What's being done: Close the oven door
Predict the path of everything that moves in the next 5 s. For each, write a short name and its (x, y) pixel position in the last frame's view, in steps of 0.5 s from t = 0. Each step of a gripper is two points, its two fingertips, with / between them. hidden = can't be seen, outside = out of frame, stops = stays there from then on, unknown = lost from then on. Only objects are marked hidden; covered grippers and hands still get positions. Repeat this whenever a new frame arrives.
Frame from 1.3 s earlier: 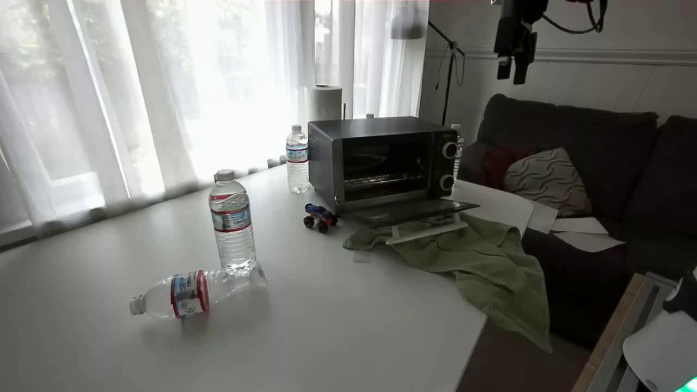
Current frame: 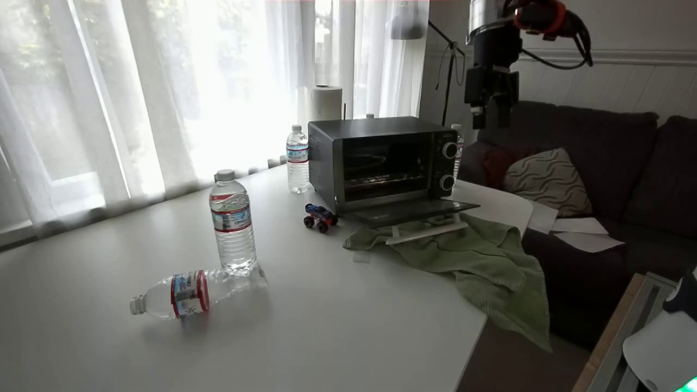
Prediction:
toaster oven door: (407, 212) (407, 212) (407, 212) (407, 212) (407, 212) (407, 212) (407, 212) (407, 211) (407, 208) (404, 196) (400, 188)
gripper: (503, 127)/(481, 129) (501, 159)/(468, 163) (500, 161)/(467, 165) (479, 180)/(446, 187) (469, 207)/(450, 212) (451, 221)/(451, 221) (445, 224)/(445, 224) (442, 221)/(442, 221) (442, 217)/(442, 217) (437, 192)/(437, 192) (432, 169)/(431, 170)

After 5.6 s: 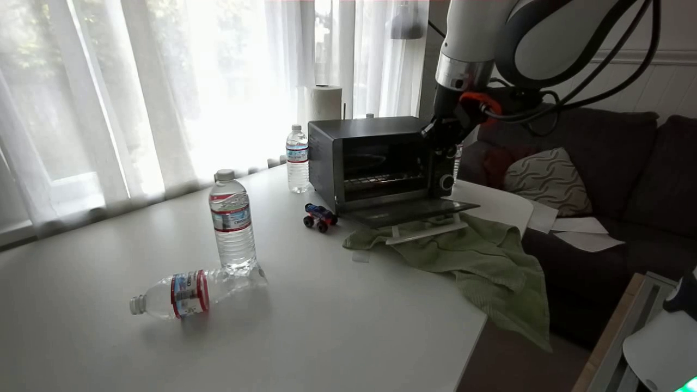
toaster oven door: (407, 212) (407, 212) (407, 212) (407, 212) (407, 211) (407, 208) (406, 204) (403, 196) (399, 188) (395, 179) (390, 175)
gripper: (439, 161)/(438, 161) (436, 180)/(436, 180) (443, 211)/(443, 212) (451, 229)/(450, 229) (442, 226)/(442, 226) (442, 226)/(442, 226) (440, 213)/(440, 213) (434, 189)/(433, 189) (428, 171)/(427, 172) (426, 157)/(426, 157) (422, 149)/(421, 149)

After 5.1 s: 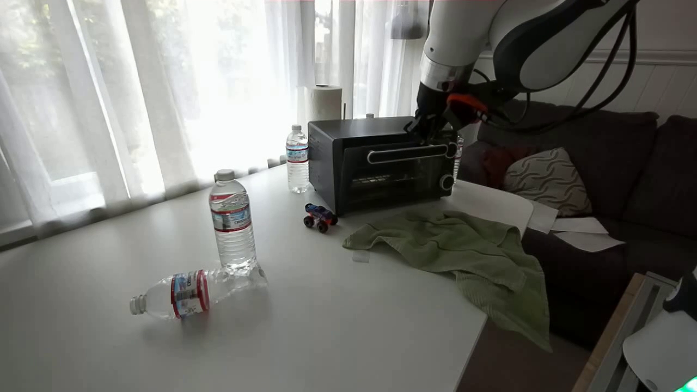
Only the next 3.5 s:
gripper: (421, 148)/(420, 148) (413, 141)/(413, 142) (405, 129)/(404, 129) (406, 149)/(406, 149) (411, 141)/(411, 141) (435, 138)/(434, 138) (495, 93)/(473, 101) (529, 53)/(484, 66)

